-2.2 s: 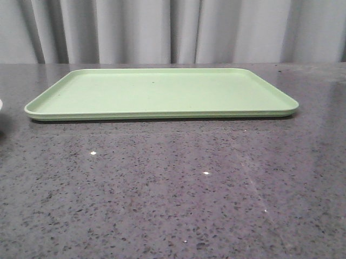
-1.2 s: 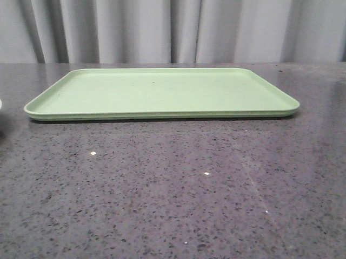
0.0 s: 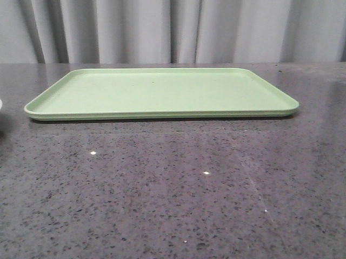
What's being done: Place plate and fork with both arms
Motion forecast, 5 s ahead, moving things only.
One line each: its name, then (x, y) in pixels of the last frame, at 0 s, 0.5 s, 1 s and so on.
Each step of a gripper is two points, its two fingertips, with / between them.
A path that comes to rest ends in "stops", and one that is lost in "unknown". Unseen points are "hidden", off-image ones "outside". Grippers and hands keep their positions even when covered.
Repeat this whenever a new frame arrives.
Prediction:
pale pink plate: (1, 105) (1, 105) (1, 105) (1, 105) (1, 105) (1, 104) (17, 87) (42, 59) (68, 31) (102, 56) (136, 81)
yellow plastic fork: hidden hidden hidden hidden hidden hidden hidden hidden (92, 31) (123, 55) (154, 79)
light blue spoon: hidden hidden hidden hidden hidden hidden hidden hidden (59, 30) (94, 55) (129, 79)
robot's left gripper: outside outside outside outside outside outside outside outside outside (85, 76)/(87, 75) (84, 75)/(91, 72)

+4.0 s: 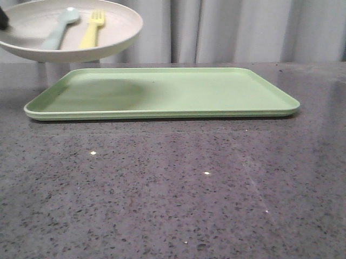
pale pink plate: (68, 31) (102, 56) (136, 81) (143, 86) stops
yellow plastic fork: (92, 31) (123, 55) (154, 79) (161, 84) (161, 84) (161, 84) (161, 84) (161, 84) (163, 79) (178, 58) (227, 60)
light blue spoon: (59, 30) (94, 55) (129, 79) (136, 84) stops
robot's left gripper: outside (85, 76)/(87, 75) (84, 75)/(91, 72) (64, 59)/(75, 54) outside outside stops
robot's right gripper: outside outside outside outside outside (193, 5)/(222, 8) (154, 56)/(181, 58) (152, 87)/(178, 88) (160, 87)/(170, 87) (173, 49)/(178, 50) (229, 56)/(234, 56)

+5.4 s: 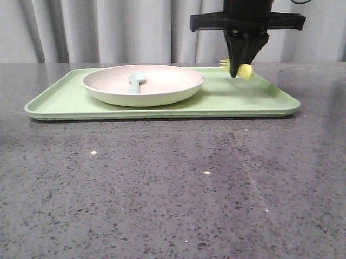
yellow plastic fork: (237, 69) (227, 89) (225, 93) stops
robot's right gripper: (235, 71)/(240, 71) (230, 76)/(242, 76) (257, 44)/(271, 44) (339, 16)/outside outside stops

